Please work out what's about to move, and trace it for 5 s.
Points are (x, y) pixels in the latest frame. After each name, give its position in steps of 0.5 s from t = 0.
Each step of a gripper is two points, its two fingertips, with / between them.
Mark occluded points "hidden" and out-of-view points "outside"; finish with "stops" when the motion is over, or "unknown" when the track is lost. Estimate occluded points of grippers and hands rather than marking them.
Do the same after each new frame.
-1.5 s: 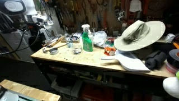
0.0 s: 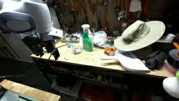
gripper: (56, 59)/(49, 53) (67, 67)/(61, 59) (72, 75)/(69, 65) (75, 81)/(73, 69) (75, 80)/(73, 69) (77, 88)/(76, 77) (85, 92)/(83, 80) (86, 91)/(84, 80) (85, 89)/(83, 78) (86, 90)/(85, 79) (88, 91)/(87, 80)

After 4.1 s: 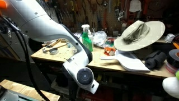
black tool drawer: (74, 70) (74, 70) (74, 70) (74, 70) (74, 70) (74, 70) (74, 71) (72, 75) (68, 80) (66, 83) (66, 84)
gripper: (85, 89)/(83, 78) (87, 90)/(86, 79) (87, 91)/(88, 80) (86, 91)/(86, 80) (87, 87)/(87, 77) (88, 89)/(88, 78) (88, 90)/(88, 80) (87, 98)/(86, 87) outside outside/(88, 100) (86, 96)/(79, 83)

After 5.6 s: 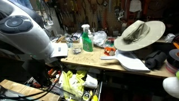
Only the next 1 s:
gripper: (67, 71)/(57, 64) (63, 56)/(53, 51) unknown

